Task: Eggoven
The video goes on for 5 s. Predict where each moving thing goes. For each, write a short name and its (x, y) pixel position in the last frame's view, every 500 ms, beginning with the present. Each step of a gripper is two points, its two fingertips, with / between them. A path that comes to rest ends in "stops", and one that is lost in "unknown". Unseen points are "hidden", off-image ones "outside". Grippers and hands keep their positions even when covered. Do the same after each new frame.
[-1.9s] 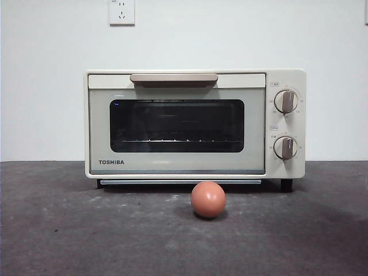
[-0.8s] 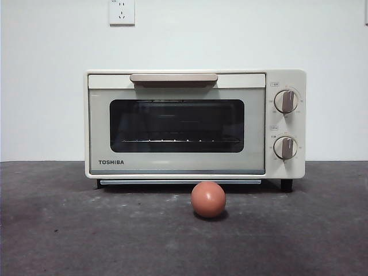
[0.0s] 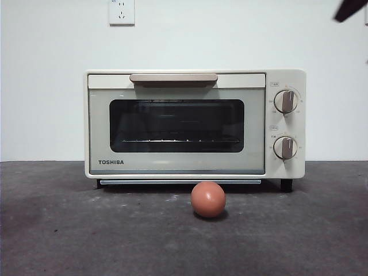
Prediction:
brown egg: (208, 200) (208, 200) (209, 200) (211, 194) (217, 175) hidden hidden hidden hidden hidden hidden
oven door with glass window: (177, 124) (177, 124) (177, 124) (177, 124) (177, 124) (177, 124) (177, 124) (176, 124) (175, 125) (173, 154) (171, 191)
left gripper: outside outside outside outside outside (137, 48)/(140, 44) (151, 61)/(154, 57) (167, 77)/(170, 74) (184, 86)/(188, 81) (190, 73)/(194, 69) (184, 52)/(189, 47)
right gripper: (337, 21)/(367, 62) (214, 115)/(257, 136) (179, 184)/(224, 191) (192, 206)/(228, 205) (196, 189)/(229, 181) outside outside outside outside outside outside

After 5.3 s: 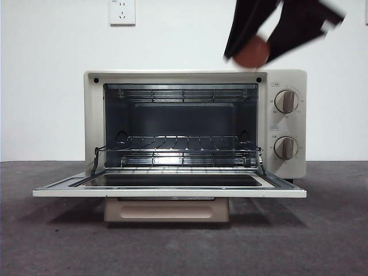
brown egg: (251, 52) (225, 113) (223, 131) (224, 135) (224, 135) (224, 135) (224, 135) (225, 135) (222, 125) (220, 128) (219, 129)
oven door with glass window: (171, 190) (171, 190) (171, 190) (171, 190) (171, 190) (171, 190) (171, 190) (171, 188) (175, 141) (177, 124) (178, 124)
left gripper: outside outside outside outside outside (9, 32)/(14, 28) (45, 157)/(49, 152) (70, 207)/(74, 202) (96, 157)/(98, 153) (106, 103)/(107, 99) (86, 71)/(88, 66)
right gripper: (227, 58)/(263, 64) (206, 119)/(237, 120) (205, 137)/(234, 137) (205, 143)/(235, 143) (202, 130)/(239, 132) (211, 69)/(249, 79) outside outside outside outside outside

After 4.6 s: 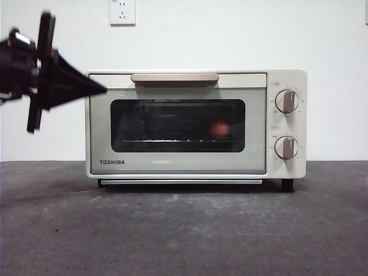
left gripper: (106, 93)/(107, 89) (80, 64)/(82, 59) (13, 32)/(16, 25) outside outside outside outside outside outside outside outside
right gripper: outside outside (318, 14)/(335, 24) (318, 8)/(326, 14) (317, 4)/(322, 8) (317, 3)/(321, 7) (317, 3)/(321, 7) (317, 3)/(321, 7) (317, 3)/(321, 7) (319, 3)/(324, 7) (339, 0)/(344, 2)

